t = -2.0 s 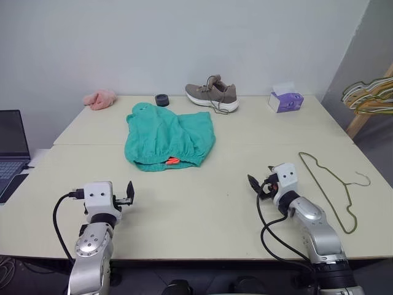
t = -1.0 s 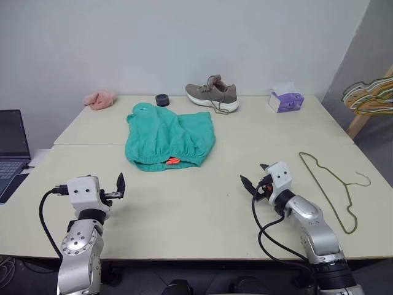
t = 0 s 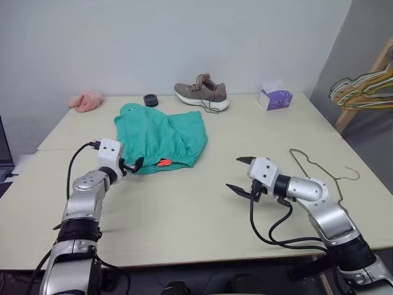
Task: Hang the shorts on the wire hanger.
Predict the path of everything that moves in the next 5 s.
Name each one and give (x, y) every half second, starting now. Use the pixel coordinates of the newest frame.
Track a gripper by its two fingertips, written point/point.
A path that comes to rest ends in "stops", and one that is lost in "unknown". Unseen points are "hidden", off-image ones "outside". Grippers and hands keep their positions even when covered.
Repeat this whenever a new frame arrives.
teal shorts: (158, 139) (147, 141) (140, 143) (141, 143) (144, 144) (157, 152) (173, 166) (177, 168) (177, 167) (177, 165) (178, 162)
olive green wire hanger: (324, 184) (313, 178) (306, 175) (306, 176) (306, 175) (306, 175) (301, 174) stops
left gripper: (115, 153)/(143, 157) (113, 156)/(139, 164) (98, 163)/(122, 169) (106, 171)/(129, 175) (127, 172)/(135, 172) (154, 180)/(158, 184) (187, 188)/(194, 199) (171, 189)/(181, 203) (154, 185)/(164, 200) (138, 182)/(150, 197) (128, 176)/(141, 190)
right gripper: (225, 184)/(236, 159) (230, 183)/(241, 159) (230, 186)/(241, 161) (230, 187)/(241, 161) (230, 187)/(240, 161) (234, 193)/(242, 166) (243, 206)/(246, 176) (231, 210)/(233, 183) (213, 206)/(216, 187) (201, 199)/(203, 194) (210, 186)/(211, 183)

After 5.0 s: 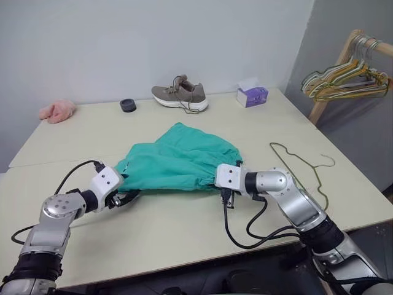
teal shorts: (178, 162) (181, 162) (190, 169) (196, 185) (202, 204) (206, 213) (206, 214) (200, 215) (198, 216) (199, 216) (201, 215)
olive green wire hanger: (303, 173) (303, 173) (302, 173) (304, 173) (308, 174) (309, 175) (310, 175) (299, 170) (295, 170) (306, 165) (247, 150)
left gripper: (128, 176)/(141, 190) (125, 189)/(127, 192) (133, 200)/(134, 203) (136, 232)/(138, 237) (138, 264)/(140, 269) (148, 270)/(146, 291) (176, 196)/(184, 224) (178, 165)/(188, 191) (182, 155)/(192, 181) (172, 154)/(184, 177) (150, 144)/(165, 159)
right gripper: (210, 186)/(211, 183) (214, 180)/(215, 177) (243, 184)/(243, 181) (253, 197)/(253, 194) (263, 222)/(263, 219) (278, 241)/(266, 224) (269, 186)/(273, 159) (309, 183)/(328, 173) (309, 189)/(317, 184) (310, 187)/(313, 185) (276, 162)/(275, 159)

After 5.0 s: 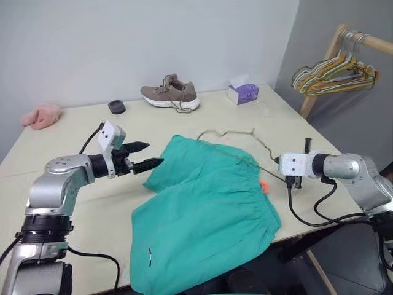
teal shorts: (201, 215) (198, 216) (198, 216) (197, 216) (197, 216) (198, 215) (200, 214) (200, 214) (200, 214) (196, 215) (191, 217)
olive green wire hanger: (247, 150) (206, 170) (200, 167) (198, 165) (202, 172) (204, 179) (203, 184) (235, 183) (276, 181) (302, 183) (287, 178)
left gripper: (150, 144)/(165, 159) (161, 173)/(169, 191) (169, 188)/(173, 201) (170, 194)/(172, 198) (169, 197)/(171, 200) (170, 198)/(171, 202) (170, 200)/(172, 203) (167, 190)/(171, 196) (163, 178)/(169, 186) (163, 171)/(171, 181) (166, 170)/(173, 182)
right gripper: (276, 162)/(275, 159) (243, 165)/(243, 163) (236, 163)/(236, 160) (234, 170)/(231, 160) (245, 184)/(243, 153) (234, 203)/(232, 181) (235, 197)/(235, 194) (262, 204)/(263, 202) (296, 213)/(297, 211) (316, 223)/(317, 220) (304, 215)/(305, 212)

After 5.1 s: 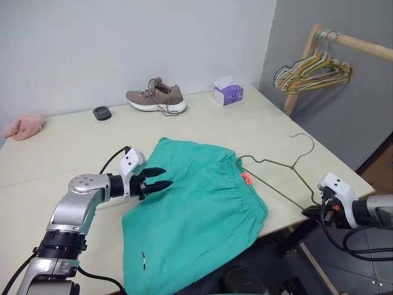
teal shorts: (190, 218) (194, 216) (195, 216) (193, 216) (193, 216) (195, 213) (199, 206) (194, 210) (192, 213) (189, 216) (187, 216)
olive green wire hanger: (284, 177) (268, 176) (286, 178) (295, 182) (285, 181) (271, 175) (250, 156) (220, 163) (211, 168) (203, 172) (201, 168)
left gripper: (166, 170)/(173, 182) (160, 172)/(167, 183) (162, 176)/(169, 187) (173, 179)/(178, 193) (170, 178)/(175, 191) (165, 175)/(171, 186) (158, 164)/(167, 177) (163, 143)/(174, 165) (167, 159)/(174, 173) (171, 176)/(173, 180) (173, 181)/(175, 183)
right gripper: (302, 213)/(303, 211) (290, 210)/(290, 207) (305, 216)/(306, 213) (311, 221)/(312, 219) (302, 220)/(303, 218) (287, 211)/(288, 209) (267, 185)/(268, 182) (255, 179)/(257, 176) (248, 177)/(249, 175) (240, 176)/(241, 174) (235, 184)/(240, 175)

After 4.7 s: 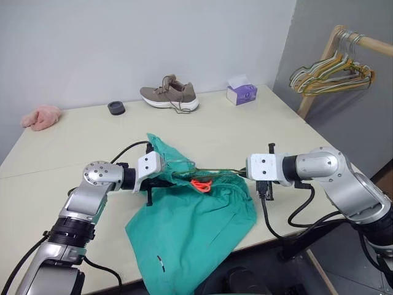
teal shorts: (189, 217) (186, 216) (184, 215) (192, 215) (198, 216) (199, 218) (199, 217) (200, 217) stops
olive green wire hanger: (201, 171) (201, 166) (201, 161) (198, 160) (196, 162) (193, 168) (189, 170) stops
left gripper: (174, 183)/(176, 185) (173, 180)/(174, 182) (171, 178)/(173, 179) (170, 180)/(171, 182) (167, 184)/(169, 186) (162, 189)/(163, 190) (157, 189)/(159, 190) (157, 189)/(159, 191) (158, 192)/(160, 194) stops
right gripper: (238, 174)/(239, 170) (232, 190)/(240, 179) (227, 206)/(241, 187) (242, 186)/(249, 178) (253, 174)/(254, 171) (251, 173)/(252, 170) (250, 172)/(251, 169) (251, 171)/(252, 168) (252, 172)/(253, 169) (253, 172)/(254, 169) (255, 173)/(256, 170)

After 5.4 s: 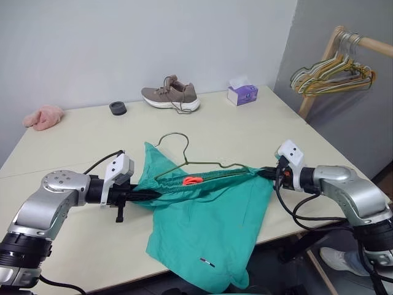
teal shorts: (203, 218) (203, 219) (203, 218) (202, 218) (203, 219) (203, 219) (203, 218) (212, 214) (254, 200) (296, 186) (335, 178)
olive green wire hanger: (192, 171) (191, 175) (188, 178) (189, 180) (192, 181) (196, 181) (197, 173) (214, 166) (276, 155) (338, 144) (388, 143)
left gripper: (160, 194)/(162, 195) (160, 195)/(161, 197) (157, 197)/(159, 199) (158, 198)/(160, 200) (163, 199)/(165, 200) (165, 199)/(167, 200) (151, 177)/(158, 185) (141, 160)/(152, 174) (170, 154)/(180, 173) (199, 147)/(208, 171) (217, 143)/(226, 169)
right gripper: (257, 174)/(258, 171) (258, 175)/(259, 172) (252, 168)/(253, 165) (246, 172)/(251, 160) (242, 184)/(250, 160) (235, 187)/(238, 170) (236, 184)/(239, 176) (248, 184)/(251, 181) (296, 185)/(299, 182) (344, 186)/(346, 182) outside

